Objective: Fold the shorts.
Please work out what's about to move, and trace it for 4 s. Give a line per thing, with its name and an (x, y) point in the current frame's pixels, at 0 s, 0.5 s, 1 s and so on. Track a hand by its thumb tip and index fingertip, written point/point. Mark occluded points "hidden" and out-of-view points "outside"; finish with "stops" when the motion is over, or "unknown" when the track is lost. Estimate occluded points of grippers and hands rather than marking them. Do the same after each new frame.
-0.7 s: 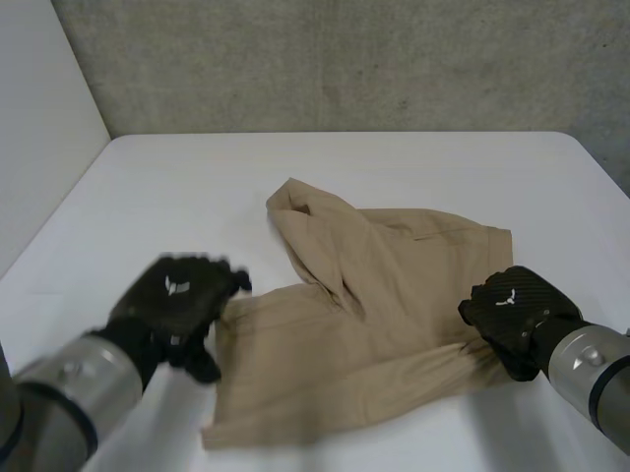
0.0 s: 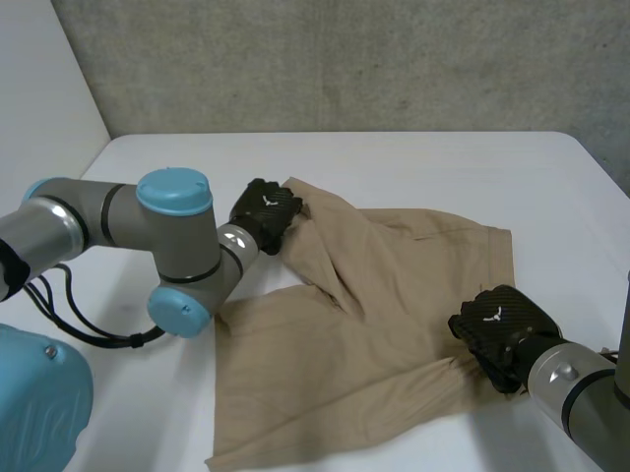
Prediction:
khaki shorts: (363, 330) (362, 329) (360, 328) (353, 325) (343, 323) (343, 323) (341, 323) stops
left gloved robot hand: (282, 236)/(300, 206) (272, 236)/(287, 209) (263, 237)/(274, 212) (238, 253)/(252, 219) (231, 266)/(248, 218) (257, 263)/(267, 224) (232, 278)/(237, 251) (203, 268)/(208, 232) (201, 265)/(208, 204)
right gloved robot hand: (482, 362)/(457, 334) (482, 362)/(457, 334) (482, 361)/(457, 334) (476, 363)/(452, 337) (470, 366)/(446, 339) (472, 366)/(448, 338) (472, 366)/(447, 338) (470, 361)/(446, 334) (469, 354)/(444, 326)

